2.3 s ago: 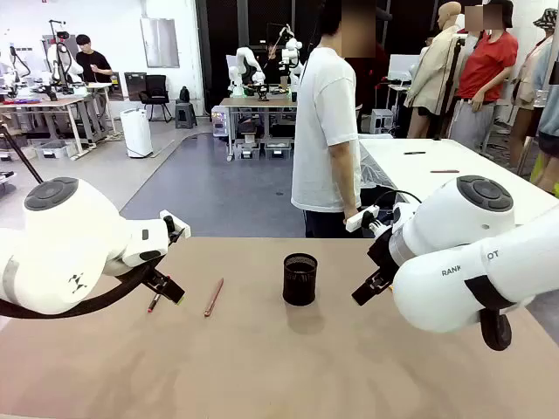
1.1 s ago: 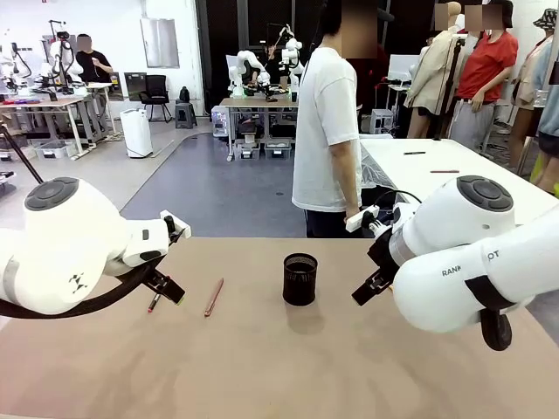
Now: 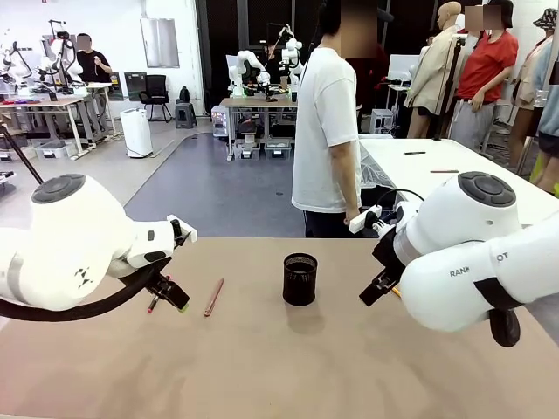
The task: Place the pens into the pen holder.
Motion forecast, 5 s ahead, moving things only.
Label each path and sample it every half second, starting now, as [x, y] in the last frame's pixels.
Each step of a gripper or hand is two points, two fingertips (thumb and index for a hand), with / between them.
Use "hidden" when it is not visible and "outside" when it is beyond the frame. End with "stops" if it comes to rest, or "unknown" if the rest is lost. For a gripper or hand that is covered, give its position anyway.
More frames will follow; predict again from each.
robot's left gripper: [185, 309]/[158, 291] [184, 294]/[161, 281] [186, 298]/[163, 284] [187, 298]/[165, 283] [186, 279]/[171, 264] [159, 259]/[155, 240] [139, 240]/[141, 219] [130, 226]/[132, 208] [132, 227]/[134, 209] [130, 209]/[132, 193] [129, 201]/[132, 184]
robot's right gripper: [391, 281]/[364, 304] [405, 279]/[378, 308] [407, 280]/[380, 307] [402, 280]/[374, 306] [380, 260]/[350, 279] [407, 219]/[381, 230] [433, 203]/[415, 213] [445, 193]/[429, 205] [430, 193]/[427, 203] [439, 193]/[451, 202] [452, 173]/[457, 190]

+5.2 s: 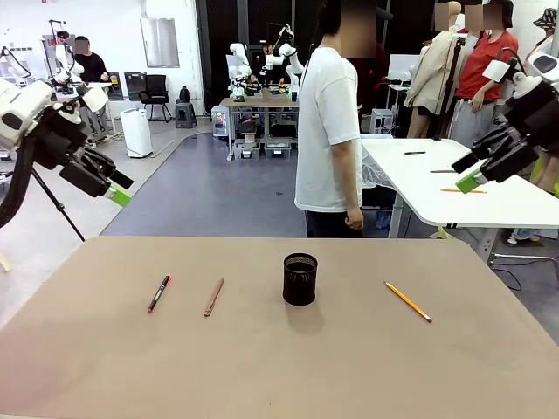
black pen with red tip: [415, 153] [415, 153] [415, 153] [415, 153] [415, 153] [412, 150] [406, 144] [387, 151] [388, 153] [387, 159] [392, 163]
hand on the left: [362, 223]/[359, 229] [363, 222]/[359, 228] [363, 222]/[359, 227] [361, 223]/[357, 228] [359, 225]/[355, 230] [359, 224]/[355, 229] [364, 220]/[360, 225] [384, 178]/[381, 183] [392, 155]/[394, 161] [391, 159]/[393, 165] [395, 163]/[397, 169]
hand on the right: outside outside outside outside [403, 139]/[410, 138] [405, 140]/[412, 139] [405, 140]/[410, 139] [384, 150]/[388, 154] [384, 148]/[387, 152] [383, 153]/[385, 157] [411, 158]/[417, 161]
robot's left gripper: [128, 201]/[131, 185] [123, 201]/[126, 183] [123, 201]/[126, 183] [123, 201]/[126, 183] [123, 201]/[126, 183] [127, 218]/[117, 200] [132, 247]/[104, 231] [147, 264]/[117, 252] [144, 265]/[108, 254] [168, 283]/[131, 277] [179, 278]/[145, 276]

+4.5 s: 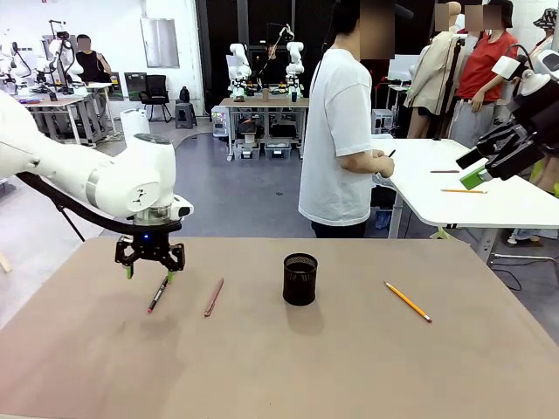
black marker with red cap: [159, 294] [159, 294] [159, 294] [160, 293] [163, 288] [175, 264] [186, 241] [196, 223] [197, 224] [240, 211] [284, 228]
black pen with red tip: [387, 159] [392, 163] [396, 166] [399, 163] [401, 160] hidden hidden hidden hidden hidden [383, 134]
reddish-brown pen: [445, 171] [445, 171] [441, 168] [424, 155] [411, 144] hidden hidden hidden hidden hidden [383, 134]
yellow pencil: [464, 191] [464, 191] [464, 191] [464, 191] [464, 191] [464, 191] [464, 191] [464, 191] [464, 191] [465, 180] [392, 134]
hand on the left: [391, 159]/[393, 165] [395, 163]/[397, 169] [399, 166]/[402, 171] [402, 161]/[405, 166] [404, 157]/[408, 161] [404, 150]/[411, 157] [404, 143]/[413, 153] [413, 147]/[424, 157] [459, 189]/[463, 192] [456, 183]/[457, 187] [396, 137]/[400, 143]
hand on the right: [383, 153]/[385, 157] [411, 158]/[417, 161] [431, 160]/[439, 161] [421, 150]/[425, 153] [411, 142]/[412, 146] [405, 143]/[407, 147] [398, 144]/[402, 148] [393, 145]/[397, 149] outside outside [384, 130]/[384, 135]
robot's left gripper: [168, 283]/[131, 277] [179, 278]/[145, 276] [179, 287]/[146, 284] [173, 288]/[153, 287] [166, 288]/[162, 287] [173, 283]/[169, 283] [202, 243]/[199, 244] [205, 208]/[204, 209] [206, 212]/[205, 214] [247, 196]/[246, 195] [287, 215]/[287, 213]

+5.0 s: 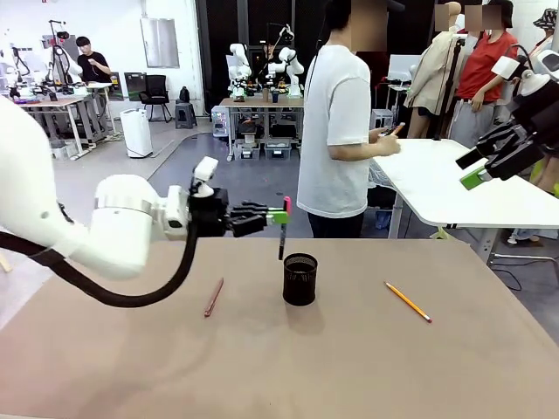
black marker with red cap: [284, 228] [303, 237] [302, 237] [306, 245] [306, 255] [305, 277] [304, 279] [301, 279] stops
black pen with red tip: [383, 134] [377, 131] [376, 130] [369, 134] [372, 133] [370, 141] [350, 167] hidden hidden [348, 196] [357, 199]
reddish-brown pen: [383, 134] [378, 131] [376, 131] [369, 135] [373, 134] [370, 142] [350, 168] hidden hidden [347, 196] [357, 199]
yellow pencil: [392, 134] [378, 134] [376, 134] [369, 137] [370, 139] [366, 147] [346, 171] [328, 175] [316, 174] [324, 175] [292, 201]
hand on the left: [396, 137]/[400, 143] [383, 134]/[387, 141] [376, 138]/[379, 142] [361, 224]/[358, 230] [358, 227]/[354, 232] [351, 219]/[349, 224] [343, 186]/[345, 192] [330, 173]/[331, 179] [317, 167]/[318, 173] [315, 165]/[314, 172] [275, 186]/[274, 193]
hand on the right: [384, 130]/[384, 135] [381, 128]/[383, 133] [378, 127]/[381, 132] [373, 133]/[375, 137] [376, 133]/[378, 138] [372, 140]/[375, 145] [352, 164]/[355, 170] [334, 171]/[335, 178] [323, 176]/[322, 183] [341, 187]/[339, 195] [356, 194]/[356, 203]
robot's left gripper: [287, 215]/[287, 213] [307, 225]/[307, 222] [306, 225]/[306, 222] [310, 232]/[309, 230] [310, 239]/[310, 236] [309, 244]/[308, 234] [303, 245]/[303, 225] [293, 243]/[294, 223] [257, 239]/[260, 220] [214, 227]/[216, 209] [176, 203]/[173, 188]

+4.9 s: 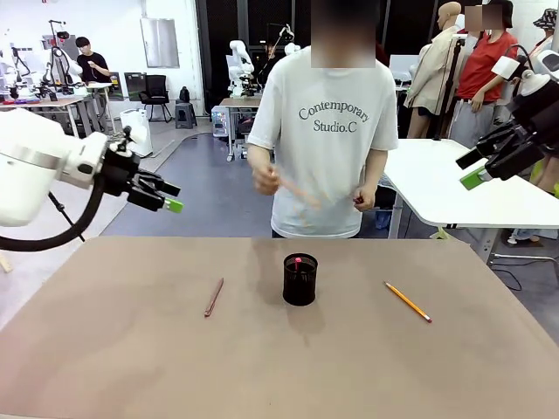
black pen with red tip: [357, 200] [355, 193] [348, 193] [330, 191] [331, 196] [339, 200] [344, 200] [330, 196] [325, 196] [293, 198] [291, 255]
reddish-brown pen: [357, 201] [355, 194] [348, 194] [327, 190] [322, 195] [298, 220] [290, 258] [294, 272] stops
yellow pencil: [294, 189] [282, 247] [290, 266] stops
hand on the left: [276, 176]/[275, 183] [272, 224]/[269, 233] [279, 231]/[261, 251] [316, 185]/[317, 191] [310, 187]/[308, 193] [288, 207]/[285, 213] [285, 219]/[280, 225] [324, 189]/[325, 198] [322, 191]/[323, 198] [279, 186]/[279, 192] [283, 235]/[280, 242]
hand on the right: [356, 196]/[356, 204] [355, 189]/[353, 198] [347, 189]/[344, 197] [326, 188]/[323, 196] [326, 193]/[323, 200] [337, 195]/[332, 203] [343, 194]/[337, 203] [331, 192]/[329, 201] [328, 195]/[326, 202] [345, 208]/[342, 216] [346, 216]/[347, 226]
robot's left gripper: [181, 209]/[179, 192] [166, 191]/[162, 177] [155, 190]/[152, 175] stops

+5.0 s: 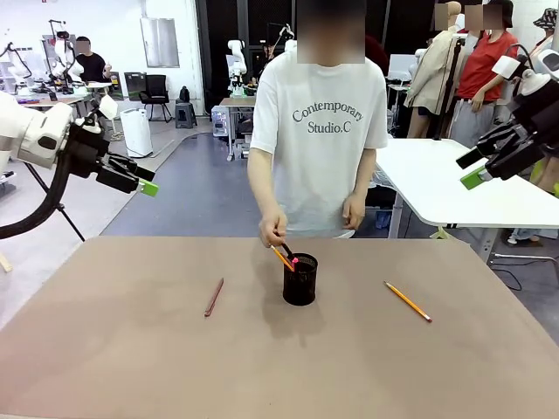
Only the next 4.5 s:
black pen with red tip: [291, 255] [294, 276] stops
hand on the left: [283, 235]/[280, 242] [292, 212]/[289, 218] [287, 224]/[284, 231] [277, 232]/[275, 237] [259, 225]/[258, 230] outside outside outside outside outside
hand on the right: [346, 216]/[347, 226] [366, 229]/[369, 236] [369, 230]/[372, 237] [366, 230]/[369, 237] [350, 227]/[348, 232] outside outside outside outside outside
robot's right gripper: [460, 167]/[464, 185] [460, 167]/[464, 185] [460, 167]/[464, 185] [460, 167]/[464, 185] [460, 167]/[464, 185] [450, 180]/[448, 194] [435, 198]/[428, 211] [425, 224]/[415, 239] [425, 224]/[415, 239] [412, 239]/[396, 250]

